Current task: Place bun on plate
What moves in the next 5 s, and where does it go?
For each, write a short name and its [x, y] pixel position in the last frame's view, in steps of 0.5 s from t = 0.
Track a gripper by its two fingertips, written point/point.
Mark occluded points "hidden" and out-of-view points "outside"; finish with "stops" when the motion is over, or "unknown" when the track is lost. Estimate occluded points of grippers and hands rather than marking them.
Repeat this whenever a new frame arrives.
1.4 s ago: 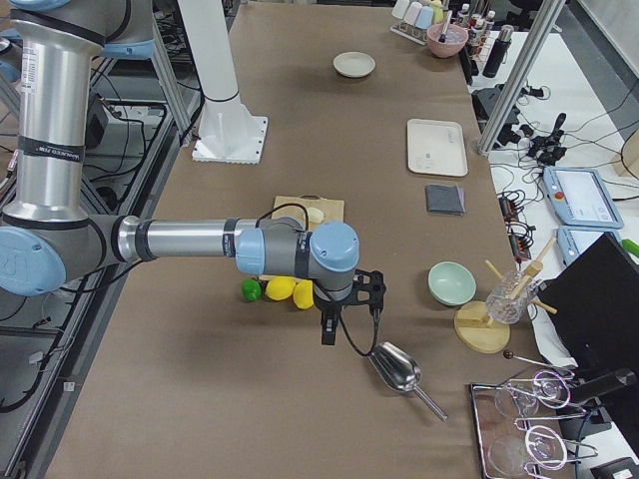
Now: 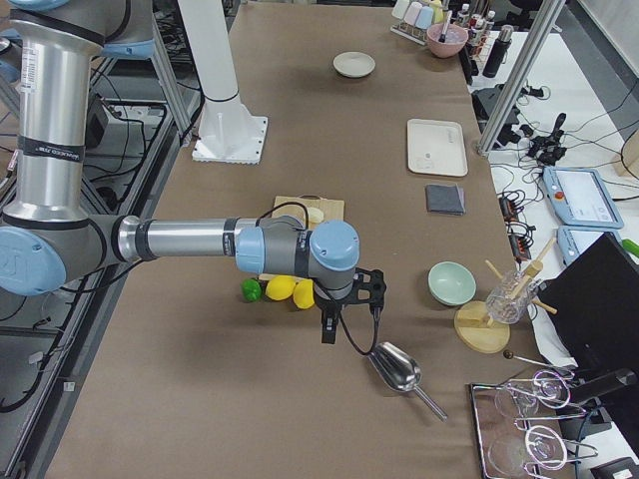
robot's left gripper: outside/[369, 1] outside/[369, 1] outside/[369, 2] outside/[371, 4] outside/[371, 6] outside/[372, 7] [372, 20]/[368, 28] [362, 47]/[359, 54] [360, 54]/[357, 60] [356, 58]/[356, 59] [357, 52]/[357, 52]
robot's right gripper: [331, 300]/[329, 336] [334, 291]/[333, 327] [332, 293]/[330, 329] [322, 300]/[319, 336] [325, 297]/[322, 334] [326, 298]/[323, 334] [331, 294]/[330, 330] [333, 292]/[331, 328] [335, 290]/[334, 326] [338, 287]/[338, 323] [359, 264]/[360, 299]

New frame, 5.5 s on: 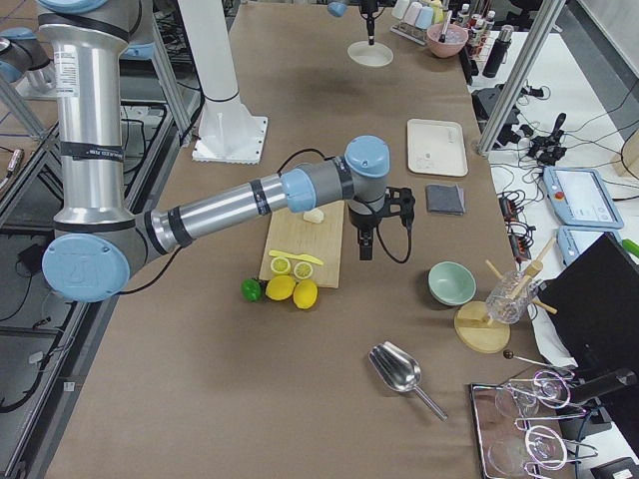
round cream plate: [370, 54] [370, 76] [369, 99] [364, 107] [358, 113] [352, 119] [337, 128] [321, 138] stops
pale bun: [313, 215] [313, 215] [313, 215] [313, 215] [313, 215] [313, 215] [316, 204] [320, 192] [319, 175] [317, 157] [316, 139]
robot's left gripper: [368, 47]/[368, 48] [371, 70]/[371, 70] [365, 89]/[366, 89] [358, 98]/[358, 98] [351, 102]/[351, 103] [347, 106]/[347, 106] [340, 111]/[340, 112] [317, 126]/[317, 126] [334, 114]/[336, 118] [362, 85]/[363, 95] [375, 69]/[375, 80]
robot's right gripper: [364, 228]/[365, 258] [356, 204]/[355, 229] [340, 195]/[337, 217] [324, 199]/[319, 219] [314, 209]/[309, 229] [313, 211]/[309, 224] [312, 210]/[311, 213] [318, 194]/[318, 197] [326, 170]/[326, 172] [319, 149]/[318, 151] [317, 140]/[317, 142]

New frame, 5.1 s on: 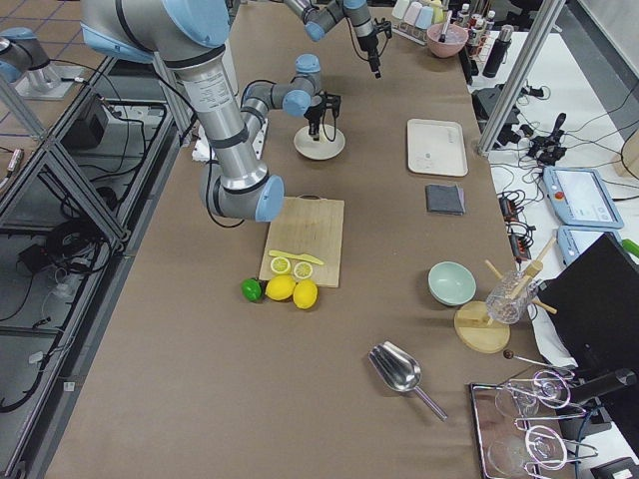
robot's left gripper: [376, 68]/[376, 79] [377, 66]/[377, 77] [377, 66]/[377, 77] [378, 67]/[378, 78] [380, 66]/[380, 77] [385, 45]/[384, 57] [384, 6]/[382, 17] outside outside stops
robot's right gripper: [317, 140]/[317, 141] [316, 139]/[315, 146] [316, 129]/[313, 145] [319, 127]/[316, 143] [347, 129]/[343, 145] [376, 166]/[376, 187] [369, 232]/[373, 260] [342, 271]/[345, 304] [331, 292]/[332, 327] [335, 295]/[336, 330] [341, 292]/[340, 327]

